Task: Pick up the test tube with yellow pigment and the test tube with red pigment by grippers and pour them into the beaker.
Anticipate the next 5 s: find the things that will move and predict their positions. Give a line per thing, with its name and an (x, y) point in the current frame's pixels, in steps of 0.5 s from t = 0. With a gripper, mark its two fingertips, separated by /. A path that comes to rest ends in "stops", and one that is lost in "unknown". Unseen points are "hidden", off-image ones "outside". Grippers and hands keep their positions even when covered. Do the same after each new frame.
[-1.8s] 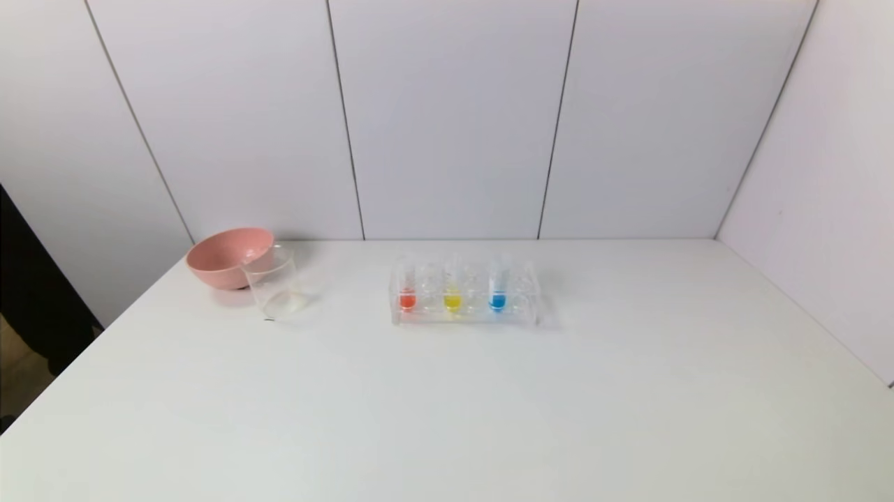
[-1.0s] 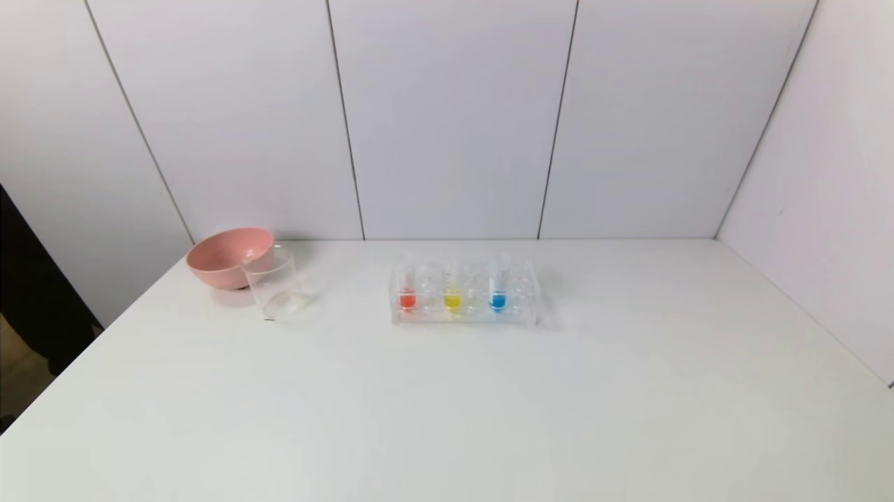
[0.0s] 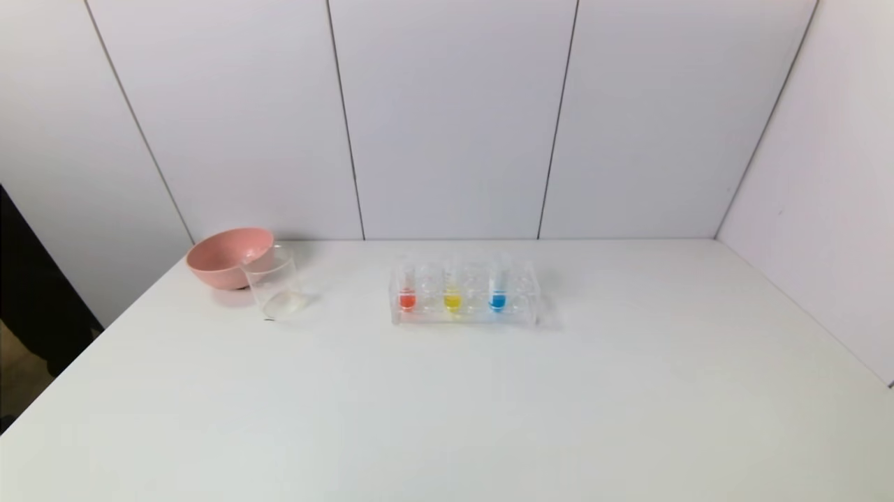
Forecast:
robot's left gripper: outside outside/(33, 361) (104, 225)/(184, 229) (249, 204)/(311, 211) (312, 224)/(369, 235) (348, 244)/(405, 254) (363, 259)/(422, 268) (367, 263)/(427, 270) (367, 261)/(427, 265) (371, 262)/(431, 263) (373, 266)/(434, 265)

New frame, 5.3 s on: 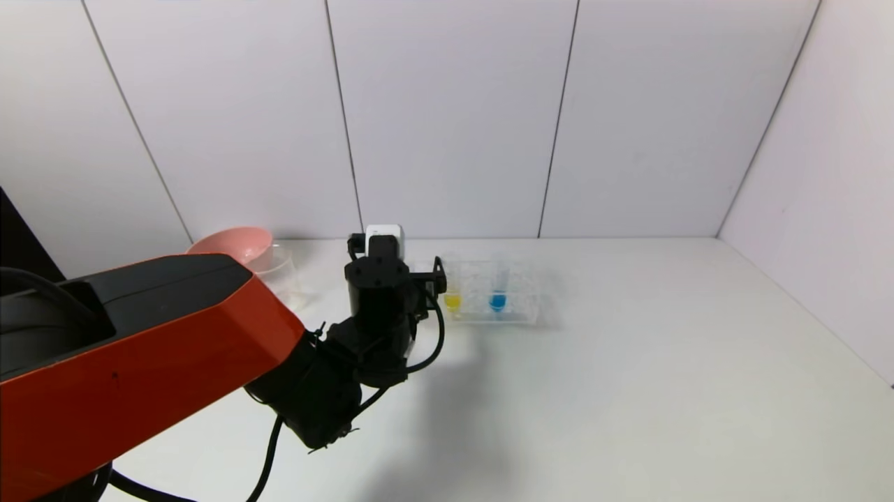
robot's left gripper: (375, 264)/(436, 262) (377, 265)/(438, 264) (379, 264)/(438, 263) (378, 267)/(437, 266) (377, 266)/(436, 265) (376, 265)/(435, 264) (376, 265)/(435, 265) (378, 265)/(436, 266) (379, 265)/(434, 267) (399, 267)/(415, 268) (400, 268)/(414, 268)

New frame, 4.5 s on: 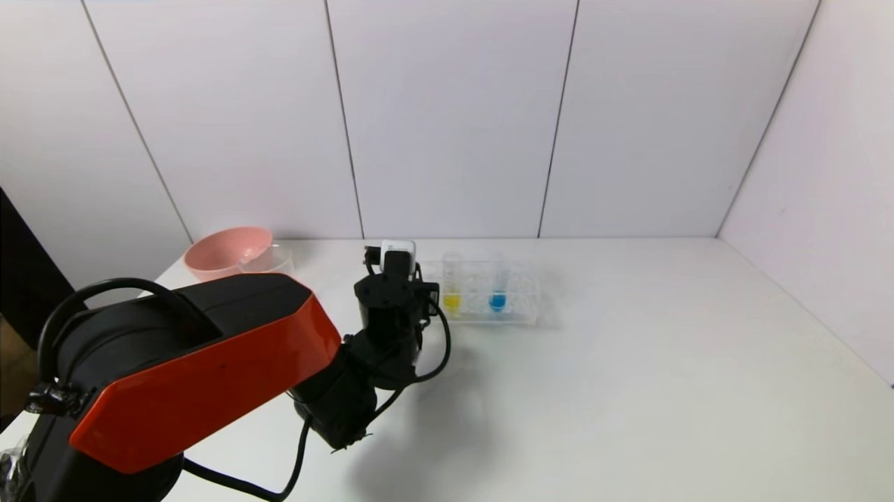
test tube with red liquid: hidden hidden hidden hidden hidden hidden hidden hidden (315, 191) (284, 193) (251, 194)
robot's left gripper: (397, 267)/(417, 268) (400, 268)/(414, 268) (399, 262)/(413, 263) (397, 247)/(412, 248) (389, 221)/(405, 221) (375, 199)/(392, 200) (358, 182)/(376, 183) (333, 172)/(351, 174) (309, 175)/(327, 177) (282, 174)/(299, 176) (249, 174)/(266, 176)

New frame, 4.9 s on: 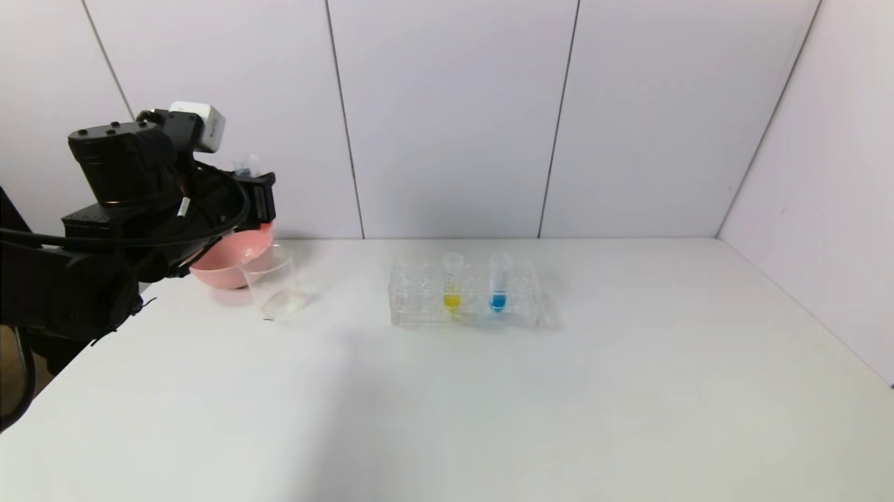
test tube with red liquid: (256, 194) (222, 194) (189, 194) (183, 201) (182, 211) (180, 220) (177, 224) (173, 227) (166, 230) (168, 238) (169, 230)
robot's left gripper: (253, 175)/(270, 177) (212, 169)/(229, 170) (182, 173)/(199, 174) (179, 182)/(196, 183) (174, 190)/(190, 191) (179, 202)/(194, 203) (180, 201)/(195, 203) (178, 207)/(193, 210) (171, 212)/(185, 215) (174, 220)/(187, 225) (178, 213)/(191, 219)

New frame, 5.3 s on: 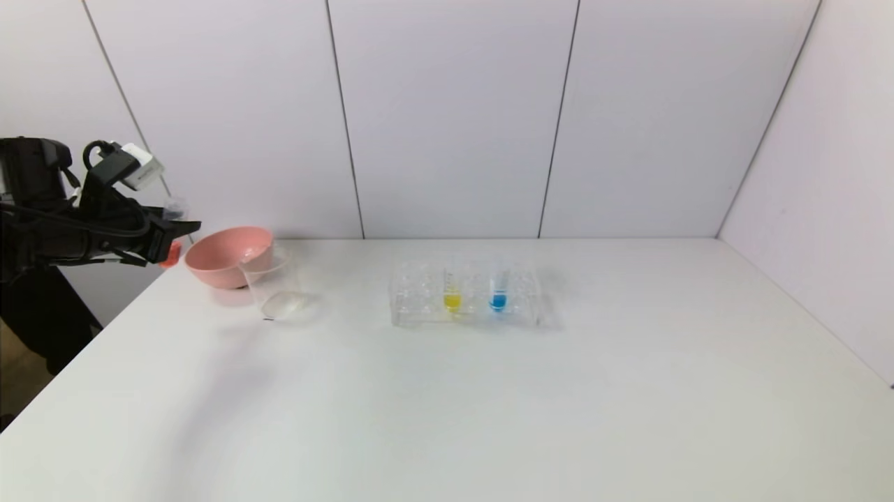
test tube with red liquid: (172, 233) (185, 230) (191, 234) (192, 241) (192, 248) stops
robot's left gripper: (183, 217)/(195, 224) (199, 212)/(209, 221) (207, 223)/(215, 233) (209, 228)/(216, 239) (208, 238)/(214, 250) (208, 240)/(213, 252) (203, 244)/(206, 257) (205, 246)/(207, 259) stops

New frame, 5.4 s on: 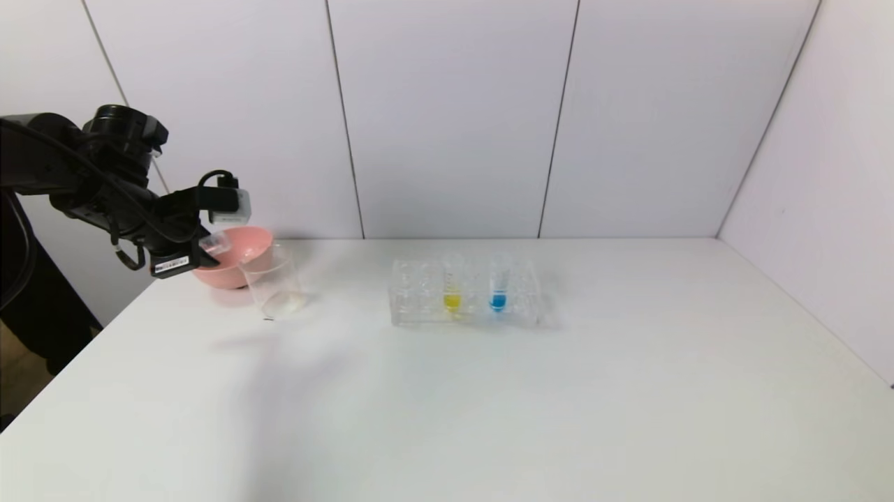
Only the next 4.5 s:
test tube with red liquid: (190, 251) (193, 252) (194, 254) (199, 255) (202, 255) (205, 254) (208, 254) stops

